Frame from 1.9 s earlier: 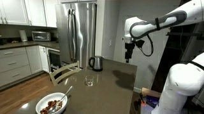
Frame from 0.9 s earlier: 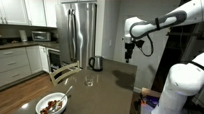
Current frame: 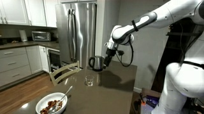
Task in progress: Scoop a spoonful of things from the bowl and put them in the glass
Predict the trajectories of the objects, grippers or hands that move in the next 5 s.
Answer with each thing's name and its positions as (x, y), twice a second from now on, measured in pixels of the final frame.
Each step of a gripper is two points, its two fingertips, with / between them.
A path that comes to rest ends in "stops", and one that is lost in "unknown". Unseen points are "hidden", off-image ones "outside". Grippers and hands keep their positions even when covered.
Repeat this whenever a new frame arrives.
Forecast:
gripper: (108, 66)/(105, 69) (96, 72)/(94, 73) (89, 78)/(86, 79) (84, 82)/(81, 84) (83, 84)/(80, 85) (81, 85)/(77, 87) (77, 88)/(72, 89) (72, 90)/(66, 91) (70, 92)/(64, 93) (69, 93)/(64, 94) (68, 94)/(65, 94)

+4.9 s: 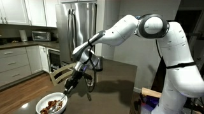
gripper: (68, 94)/(65, 94) (68, 93)/(65, 93) (68, 92)/(64, 93) (69, 92)/(64, 92) (72, 91)/(65, 92) (71, 92)/(67, 92) (70, 92)/(67, 92) (68, 91)/(67, 91) (67, 89)/(66, 89) (66, 83)/(65, 83) (70, 81)/(67, 81)

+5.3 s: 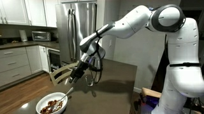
metal spoon: (60, 101) (60, 101) (60, 101) (60, 101) (60, 101) (60, 100) (59, 99) (59, 97) (59, 91) (62, 91) (62, 92)
gripper: (74, 82)/(70, 82) (76, 83)/(69, 83) (74, 86)/(66, 84) (72, 90)/(64, 87) (71, 94)/(62, 90) (68, 95)/(63, 93) (67, 92)/(66, 92) (67, 90)/(66, 90) (66, 84)/(66, 84) (69, 85)/(69, 85) (69, 85)/(68, 85)

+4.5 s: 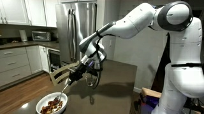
metal spoon: (62, 91) (62, 92) (62, 93) (62, 95) (61, 97) (60, 100) (59, 101) (55, 102) (50, 99) (49, 94) (56, 85)
white bowl: (52, 104) (51, 104) (51, 105) (49, 106) (47, 107) stops
small portion of nuts and dried fruit: (46, 110) (45, 110) (45, 111) (44, 111) (42, 112) (42, 112) (42, 112) (40, 112) (35, 111) (35, 103) (45, 92)
gripper: (69, 85)/(69, 85) (69, 85)/(68, 85) (69, 86)/(68, 86) (68, 89)/(68, 89) (67, 94)/(67, 94) (68, 96)/(68, 96) (67, 98)/(67, 98) (63, 99)/(63, 99) (60, 95)/(60, 95) (60, 90)/(60, 90) (67, 81)/(67, 81)

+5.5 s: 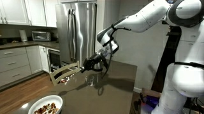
metal spoon: (71, 76) (82, 72) (90, 70) (94, 70) (96, 71) (96, 72) (96, 72) (95, 71) (93, 70) (90, 69) (82, 72)
small portion of nuts and dried fruit: (63, 81) (75, 76) (83, 75) (87, 75) (89, 76) (90, 78) (91, 80) (91, 81) (92, 83) (92, 84) (92, 84)
gripper: (81, 72)/(81, 72) (91, 69)/(91, 68) (97, 68)/(97, 68) (100, 69)/(100, 68) (102, 69)/(102, 69) (102, 70)/(101, 70) (101, 70)/(100, 69) (102, 69)/(102, 69) (101, 67)/(100, 67) (97, 65)/(97, 65) (89, 67)/(88, 67)

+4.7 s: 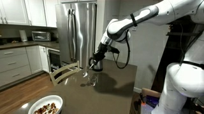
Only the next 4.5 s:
metal spoon: (90, 69) (78, 74) (68, 81) (62, 91) (59, 97) (60, 100) (59, 101) (58, 101) stops
gripper: (95, 65)/(94, 65) (85, 69)/(85, 69) (76, 77)/(76, 77) (71, 86)/(70, 86) (68, 91)/(67, 91) (68, 96)/(68, 96) (71, 95)/(68, 95) (74, 92)/(72, 92) (78, 82)/(75, 83) (84, 71)/(79, 73)

